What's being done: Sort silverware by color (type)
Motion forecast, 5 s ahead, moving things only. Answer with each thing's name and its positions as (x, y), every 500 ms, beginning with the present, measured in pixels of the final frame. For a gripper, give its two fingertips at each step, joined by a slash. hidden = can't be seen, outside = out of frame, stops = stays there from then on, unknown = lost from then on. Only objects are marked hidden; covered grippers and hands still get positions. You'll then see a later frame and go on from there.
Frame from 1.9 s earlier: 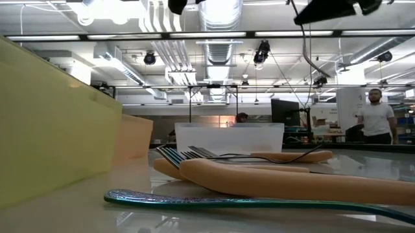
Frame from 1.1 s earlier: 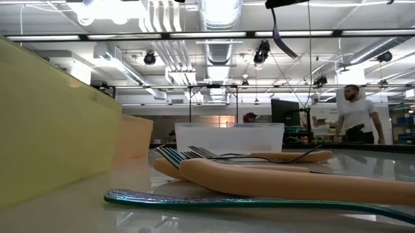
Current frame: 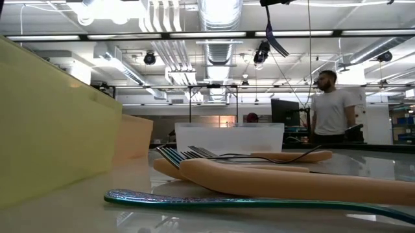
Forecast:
iridescent fork: (268, 16) (270, 16) (262, 27) (199, 41) (133, 71) (119, 76) (124, 78) (125, 80) (108, 82) (92, 83) (88, 90)
orange plastic bin: (117, 137) (117, 137) (117, 137) (115, 137) (110, 137) (118, 131) (99, 136) (93, 135) (95, 136) stops
robot's left gripper: outside outside outside (192, 12)/(192, 12) (128, 56)/(128, 56) (132, 38)/(132, 38) (128, 41)/(128, 41) (133, 40)/(133, 40) (136, 25)/(136, 25) (109, 37)/(109, 37) (104, 54)/(103, 55)
robot's right gripper: (262, 4)/(262, 4) (262, 4)/(263, 4) (256, 3)/(261, 1) outside (293, 31)/(297, 33) stops

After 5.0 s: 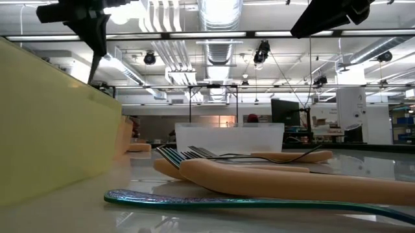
iridescent fork: (88, 90) (119, 122) hidden hidden hidden hidden hidden hidden hidden hidden hidden
orange plastic bin: (97, 137) (99, 137) (99, 137) (99, 137) (99, 137) (99, 137) (104, 137) (128, 138) stops
robot's left gripper: (104, 54)/(103, 55) (81, 64)/(70, 65) (66, 66)/(52, 59) (61, 103)/(49, 100) (76, 114)/(69, 114) (75, 125)/(70, 126) (90, 122)/(90, 122) (143, 85)/(143, 85) (122, 80)/(122, 79) (63, 77)/(52, 75) (41, 108)/(25, 106)
robot's right gripper: (292, 34)/(296, 36) (292, 34)/(296, 36) (292, 34)/(296, 36) (292, 34)/(296, 36) (292, 34)/(296, 36) (292, 34)/(296, 36) (293, 35)/(296, 37) (296, 43)/(299, 43) (302, 51)/(304, 52) (303, 54)/(305, 55) (302, 54)/(305, 55)

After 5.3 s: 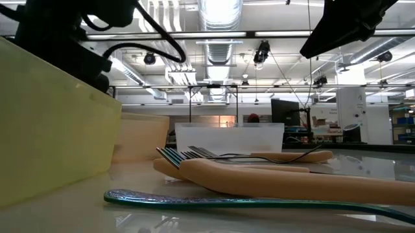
orange plastic bin: (129, 138) (101, 137) (117, 128) (118, 135) stops
robot's left gripper: (29, 128)/(11, 127) (18, 136)/(18, 136) (96, 121)/(96, 121) (95, 138)/(95, 138) (102, 121)/(99, 120) (143, 65)/(136, 56) outside outside outside outside outside
robot's right gripper: (302, 54)/(305, 55) (300, 52)/(303, 53) (300, 51)/(303, 53) (300, 51)/(303, 53) (300, 51)/(303, 53) (335, 67)/(335, 71) outside outside outside outside outside

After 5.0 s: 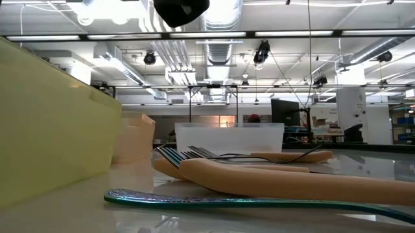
black fork: hidden (314, 71) (282, 55) (245, 37) (236, 37) (231, 42) (225, 46) (223, 44) (223, 42) (219, 43) hidden
robot's left gripper: (186, 0)/outside (182, 49)/(180, 43) (212, 1)/outside outside (182, 51)/(187, 54) (201, 23)/(204, 19) (211, 15)/(214, 10) (210, 11)/(214, 7) (214, 6)/(214, 6) (213, 8)/(213, 8) (201, 20)/(201, 20)
robot's right gripper: outside (381, 87)/(381, 87) (261, 42)/(261, 42) (234, 20)/(234, 20) (232, 33)/(232, 33) (230, 43)/(230, 43) (223, 46)/(223, 46) (221, 43)/(221, 43) (220, 40)/(220, 40) (218, 38)/(222, 38) (231, 32)/(237, 32)

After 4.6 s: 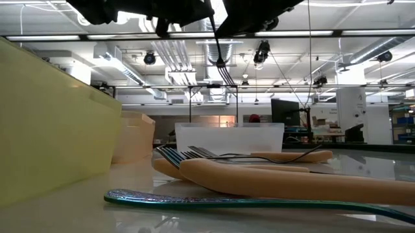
robot's left gripper: (210, 11)/(210, 11) (194, 1)/(194, 1) outside outside outside outside (61, 19)/(45, 7) (68, 24)/(53, 15) (67, 29)/(52, 22) (64, 38)/(49, 31) (91, 21)/(79, 16)
robot's right gripper: (217, 36)/(223, 35) (239, 36)/(245, 36) (244, 49)/(249, 48) (242, 55)/(249, 54) (243, 58)/(249, 58) (246, 64)/(252, 64) (249, 98)/(254, 99) (244, 136)/(250, 135) (235, 143)/(241, 143) (239, 156)/(245, 155) (240, 158)/(243, 157)

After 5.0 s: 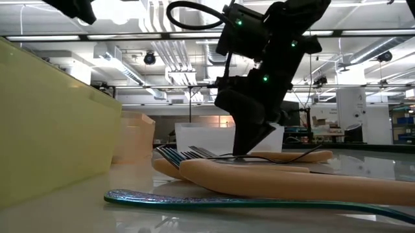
black fork: (230, 155) (233, 134) (213, 88) (194, 46) (186, 33) (185, 30) (185, 30) (165, 32) (138, 6) hidden hidden
robot's left gripper: (91, 21)/(79, 16) (99, 19)/(88, 15) (127, 15)/(123, 9) (146, 35)/(149, 30) (156, 19)/(160, 15) (160, 16)/(164, 13) (165, 8)/(165, 8) (152, 5)/(152, 5) outside outside outside
robot's right gripper: (240, 158)/(243, 157) (237, 138)/(237, 138) (205, 82)/(205, 82) (196, 42)/(196, 42) (185, 32)/(185, 32) (184, 30)/(184, 30) (183, 28)/(184, 28) (190, 32)/(194, 30) (226, 43)/(230, 41) (227, 44)/(230, 43) (229, 50)/(233, 48)

